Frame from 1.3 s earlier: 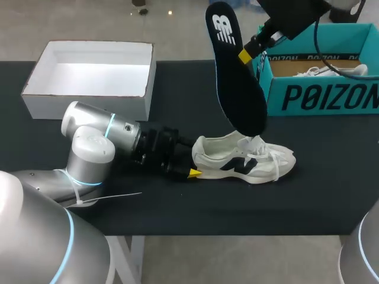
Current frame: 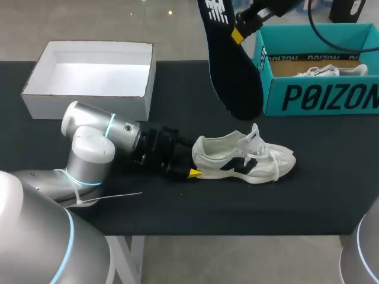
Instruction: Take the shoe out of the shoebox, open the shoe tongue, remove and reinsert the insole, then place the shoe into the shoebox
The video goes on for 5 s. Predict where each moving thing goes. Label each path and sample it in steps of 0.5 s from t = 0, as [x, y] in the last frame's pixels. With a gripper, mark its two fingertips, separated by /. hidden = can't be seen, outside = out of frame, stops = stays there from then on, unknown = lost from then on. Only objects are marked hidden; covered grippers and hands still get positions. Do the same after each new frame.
black and blue insole: [229, 55] [229, 55] [229, 55] [229, 55] [229, 55] [234, 53] [252, 51] [263, 49] stops
robot's left gripper: [205, 154]/[201, 174] [200, 147]/[196, 173] [186, 145]/[179, 170] [189, 135]/[179, 159] [194, 131]/[183, 155] [196, 129]/[186, 152] [197, 129]/[187, 152] [197, 129]/[186, 152] [199, 124]/[188, 147] [213, 114]/[203, 138] [224, 123]/[217, 145]
robot's right gripper: [235, 41]/[235, 41] [236, 42]/[236, 41] [235, 41]/[235, 41] [236, 42]/[236, 41] [236, 41]/[236, 41] [238, 40]/[239, 40] [259, 35]/[259, 35] [272, 34]/[272, 34] stops

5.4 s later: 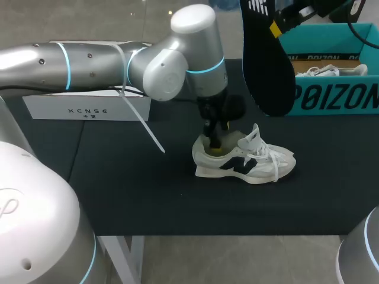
white sneaker: [243, 157] [234, 155] [224, 153] [213, 150] [203, 147] [209, 159] [214, 166] [216, 169] stops
robot's left gripper: [225, 132]/[219, 152] [226, 141]/[224, 146] [220, 138]/[220, 138] [210, 126]/[209, 127] [206, 125]/[205, 125] [216, 137]/[215, 137] [221, 144]/[220, 144] [226, 149]/[224, 149] [241, 140]/[223, 142] [233, 96]/[206, 109] [215, 84]/[193, 106]

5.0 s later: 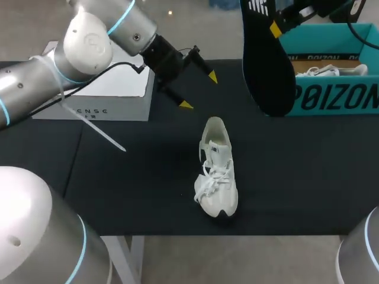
black and blue insole: [265, 50] [265, 50] [265, 50] [266, 51] [270, 53] [275, 56] [277, 68] [264, 77] [251, 76] [238, 76] [233, 74]
robot's left gripper: [215, 84]/[193, 106] [211, 81]/[197, 107] [243, 65]/[230, 93] [237, 65]/[231, 92] [230, 62]/[229, 89] [229, 60]/[227, 87] [229, 60]/[227, 87] [229, 60]/[227, 87] [229, 61]/[227, 87] [227, 65]/[224, 90] [228, 68]/[226, 89]
robot's right gripper: [273, 35]/[274, 35] [274, 35]/[274, 35] [273, 35]/[274, 35] [273, 35]/[274, 35] [273, 35]/[274, 35] [279, 39]/[279, 39] [292, 55]/[292, 55] [267, 68]/[267, 68] [257, 65]/[258, 65] [247, 64]/[247, 64] [241, 62]/[241, 62]

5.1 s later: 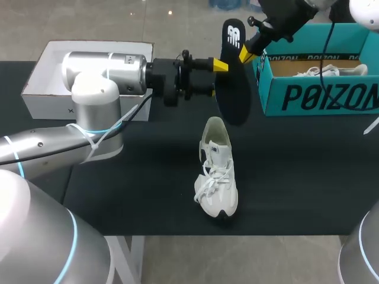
black and blue insole: [233, 74] [233, 75] [233, 80] [232, 85] [233, 88] [233, 91] [234, 91] [235, 92] [234, 91] [234, 89] [232, 85]
robot's left gripper: [227, 70]/[226, 88] [227, 79]/[227, 80] [226, 79]/[226, 80] [225, 84]/[225, 85] [227, 86]/[227, 87] [226, 89]/[226, 90] [228, 89]/[228, 91] [228, 90]/[228, 91] [227, 90]/[227, 91] [227, 89]/[227, 90] [224, 85]/[224, 87]
robot's right gripper: [241, 61]/[241, 61] [241, 62]/[241, 62] [240, 64]/[246, 66] [242, 53]/[267, 52] [244, 46]/[272, 37] [243, 40]/[272, 27] stops

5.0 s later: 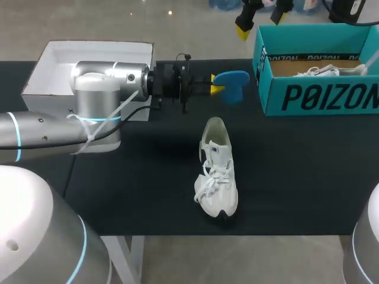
black and blue insole: [232, 85] [231, 80] [228, 76] [226, 73] [225, 76] stops
robot's left gripper: [224, 85]/[224, 87] [225, 82]/[225, 83] [220, 76]/[220, 77] [219, 73]/[219, 73] [218, 74]/[218, 73] [217, 73]/[216, 72] stops
robot's right gripper: [242, 39]/[271, 25] [242, 39]/[271, 25] [242, 39]/[271, 26] [242, 39]/[271, 25] [242, 39]/[271, 25] [242, 39]/[271, 25] [242, 39]/[271, 25] [242, 41]/[272, 28] [230, 51]/[262, 40] [233, 55]/[267, 45] [233, 55]/[268, 45]

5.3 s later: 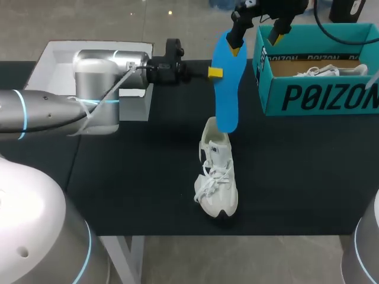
black and blue insole: [228, 78] [226, 79] [226, 76] [226, 74] [224, 74] [221, 73] [221, 72] [221, 75] [218, 83] [216, 91] [214, 91]
robot's left gripper: [222, 74]/[222, 74] [219, 80]/[219, 80] [219, 74]/[219, 74] [219, 74]/[219, 74] [217, 71]/[217, 72] [213, 69]/[213, 70] [213, 72]/[213, 73] [213, 72]/[213, 73] [216, 74]/[216, 75] [211, 88]/[211, 90] [208, 89]/[208, 90]

